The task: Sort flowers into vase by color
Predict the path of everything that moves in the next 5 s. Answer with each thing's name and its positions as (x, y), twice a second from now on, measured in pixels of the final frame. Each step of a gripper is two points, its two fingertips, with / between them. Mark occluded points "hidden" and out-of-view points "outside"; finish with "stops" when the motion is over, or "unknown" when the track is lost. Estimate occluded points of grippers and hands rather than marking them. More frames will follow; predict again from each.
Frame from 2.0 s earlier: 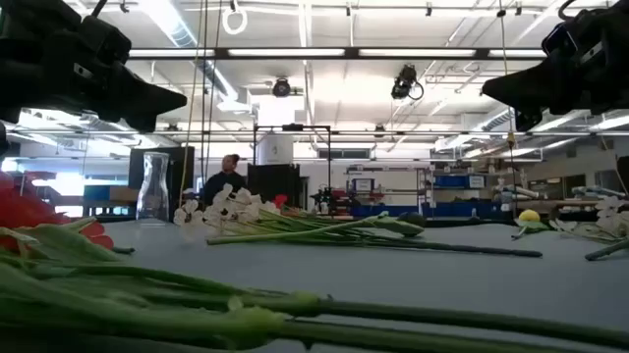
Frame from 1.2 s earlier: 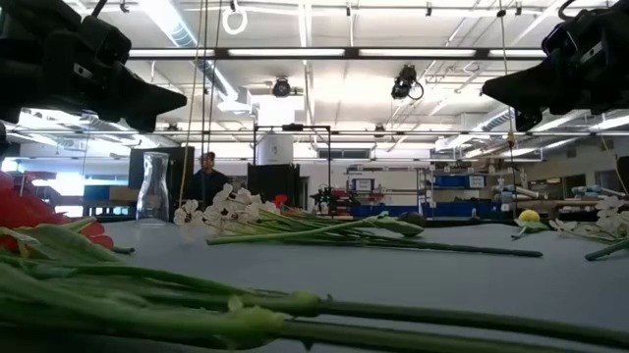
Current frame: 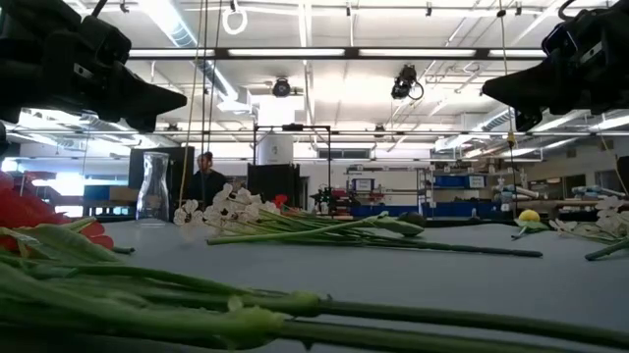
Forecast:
white flower bunch: (599, 227) (599, 227) (599, 227) (599, 227) (599, 227) (599, 227) (599, 227) (599, 227) (599, 228) (599, 229) (572, 222)
robot's left gripper: (185, 100)/(185, 100) (185, 99)/(185, 98) (190, 98)/(190, 97) (191, 91)/(191, 90) (193, 85)/(193, 84) (194, 87)/(194, 86) (194, 86)/(194, 85) (195, 95)/(195, 94) (194, 111)/(195, 99) (196, 104)/(199, 90) (196, 105)/(199, 90)
robot's right gripper: (484, 87)/(481, 90) (484, 87)/(481, 91) (484, 87)/(481, 90) (485, 40)/(482, 45) (466, 87)/(466, 91) (419, 81)/(419, 84) (418, 135)/(419, 135) (498, 175)/(519, 177) (598, 218)/outside (624, 261)/outside (606, 246)/(614, 247)

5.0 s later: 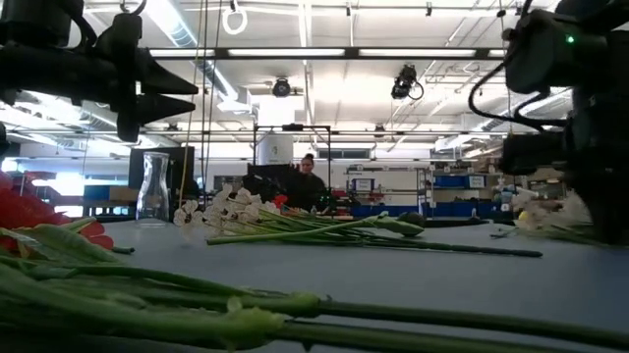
white flower bunch: (572, 222) (488, 168) (391, 118) (290, 69) (209, 29) (205, 28) (181, 21) (156, 27) (150, 41) (164, 57) (158, 94)
robot's left gripper: (196, 105)/(199, 90) (197, 109)/(198, 91) (193, 77)/(193, 62) (193, 50)/(192, 32) (192, 48)/(191, 28) (215, 43)/(215, 30) (199, 18)/(199, 18) (165, 40)/(165, 40) (156, 67)/(156, 67) (170, 94)/(170, 94) (166, 115)/(168, 115)
robot's right gripper: (606, 246)/(614, 247) (496, 178)/(498, 179) (332, 56)/(332, 58) (246, 28)/(247, 31) (204, 8)/(205, 11) (202, 8)/(203, 11) (208, 10)/(212, 17) outside outside/(272, 6) (267, 16)/(274, 25) (278, 38)/(284, 46)

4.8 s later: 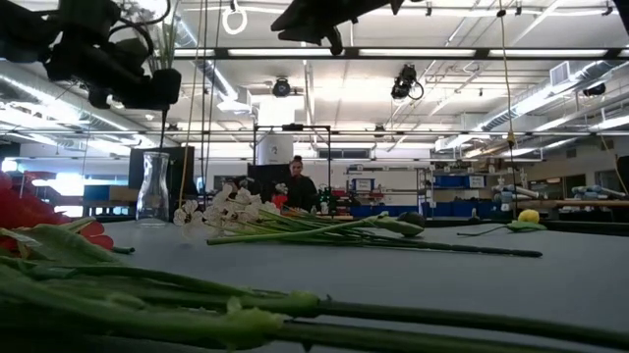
white flower bunch: (161, 75) (154, 124) (153, 131) (152, 137) (152, 137) (152, 137) (152, 137) (152, 137) (153, 137) (158, 137) (159, 138)
yellow tulip: (509, 225) (509, 225) (509, 225) (509, 224) (507, 224) (506, 224) (502, 222) (476, 205) (388, 138) (324, 70) (293, 39)
robot's left gripper: (168, 108)/(169, 108) (155, 135)/(166, 133) (122, 139)/(146, 134) (86, 131)/(112, 122) (73, 133)/(100, 123) (74, 133)/(101, 120) (75, 133)/(101, 121) (77, 131)/(104, 115) (140, 93)/(151, 62) (184, 29)/outside (230, 10)/outside
robot's right gripper: (272, 29)/(278, 37) (294, 74)/(302, 83) (383, 148)/(396, 151) (466, 207)/(482, 203) (488, 232)/(508, 230) (490, 219)/(510, 221) (492, 235)/(512, 237) (486, 222)/(489, 222) (368, 126)/(368, 127) (305, 67)/(306, 68) (261, 14)/(261, 16)

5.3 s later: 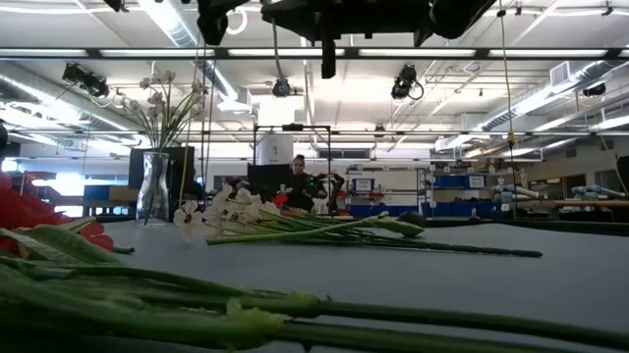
yellow tulip: (274, 20) (273, 34) (274, 32) (275, 29) (262, 18) (168, 34) (154, 44) (155, 83) (151, 114) (147, 124) (143, 126)
robot's left gripper: outside (271, 4)/outside (270, 7)/outside outside (266, 20)/(266, 19) (172, 38)/(172, 38) (161, 46)/(162, 46) (162, 70)/(162, 70) (149, 92)/(159, 90) (127, 115)/(153, 107) (105, 73)/(131, 62)
robot's right gripper: (261, 13)/(262, 15) (262, 14)/(263, 15) outside (265, 4)/(265, 5) (272, 63)/(278, 76) (282, 95)/(291, 108) (283, 96)/(291, 109) (283, 96)/(291, 109) (290, 111)/(300, 125) (304, 131)/(315, 147) (324, 150)/(335, 165)

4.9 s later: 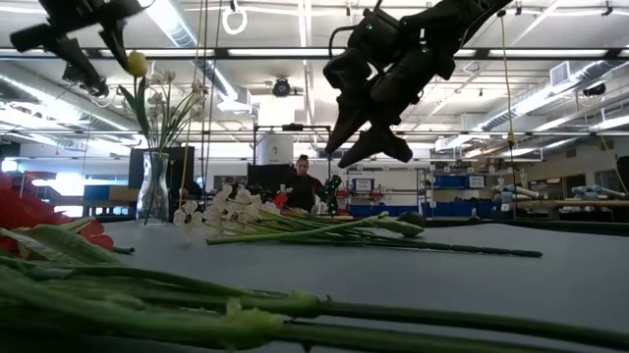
yellow tulip: (71, 243) (71, 243) (71, 243) (75, 243) (87, 242) (99, 241) (121, 209) (157, 130) (193, 52) hidden hidden
white flower bunch: (329, 226) (329, 226) (329, 226) (329, 226) (329, 226) (329, 226) (332, 226) (340, 226) (347, 227) stops
robot's left gripper: (101, 81)/(129, 72) (134, 46)/(143, 25) (138, 37)/(138, 13) (133, 24)/outside (119, 29)/(104, 2) (131, 42)/(122, 22) (144, 53)/(139, 35) (150, 14)/outside (154, 1)/outside outside outside
robot's right gripper: (324, 151)/(336, 166) (326, 157)/(336, 169) (304, 136)/(317, 151) (178, 82)/(194, 100) (75, 162)/(101, 169) (76, 239)/(101, 238) (105, 256)/(107, 256) (159, 161)/(159, 161) (233, 61)/(233, 61) outside outside

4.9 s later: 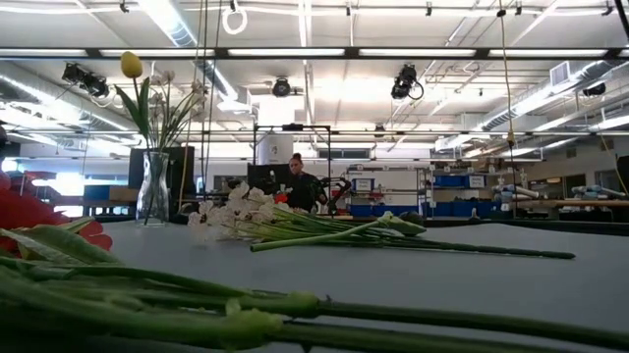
yellow tulip: hidden hidden (204, 5) (203, 24) (182, 51) (163, 71) (157, 103) (151, 133) (159, 136) stops
robot's left gripper: outside outside outside (213, 23)/(213, 22) (188, 54)/(189, 54) (170, 67)/(171, 67) (159, 86)/(166, 85) (125, 46)/(145, 46) (160, 2)/outside (184, 14)/outside (201, 36)/(202, 20)
robot's right gripper: outside outside outside (299, 17)/(311, 24) (300, 21)/(311, 28) (303, 31)/(314, 36) (301, 34)/(312, 42) (304, 40)/(317, 50) (292, 78)/(308, 92) (291, 145)/(308, 160) (323, 188)/(337, 200)

